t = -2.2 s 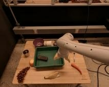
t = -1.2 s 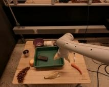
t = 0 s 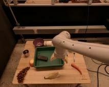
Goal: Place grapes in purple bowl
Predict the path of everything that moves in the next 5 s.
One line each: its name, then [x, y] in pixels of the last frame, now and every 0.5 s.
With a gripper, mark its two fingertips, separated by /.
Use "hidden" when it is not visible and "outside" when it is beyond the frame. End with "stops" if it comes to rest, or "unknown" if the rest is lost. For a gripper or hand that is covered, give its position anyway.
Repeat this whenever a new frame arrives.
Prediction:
robot's right gripper: [65, 62]/[52, 60] [61, 63]/[46, 60] [58, 65]/[43, 62] [46, 72]/[30, 68] [45, 72]/[30, 68] [39, 74]/[23, 69] [27, 77]/[13, 70] [26, 78]/[12, 73] [24, 79]/[10, 76] [25, 79]/[10, 77] [24, 76]/[10, 74]

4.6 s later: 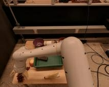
bunch of dark red grapes: [22, 74] [22, 74] [22, 74] [22, 74] [22, 74] [20, 70] [18, 65] [18, 63] [19, 63] [22, 55] [31, 46]
robot's right gripper: [25, 79]/[10, 77] [24, 76]/[10, 73] [25, 76]/[11, 75] [24, 77]/[13, 77] [21, 77]/[17, 77] [17, 73]/[16, 72] [15, 65]/[14, 65] [15, 65]/[14, 64] [15, 64]/[14, 64] [19, 56]/[18, 56] [28, 47]/[27, 47]

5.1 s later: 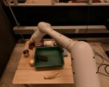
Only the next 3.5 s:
bunch of dark red grapes: [33, 45] [41, 43] [43, 41] [36, 40] [34, 39] [34, 38] [34, 38] [35, 42]
robot's right gripper: [31, 45]/[30, 45] [42, 43]/[41, 43] [43, 41]/[42, 41] [35, 39]/[34, 39] [32, 38]/[31, 38] [32, 38]/[31, 37] [35, 40]/[29, 35] [37, 40]/[29, 34]

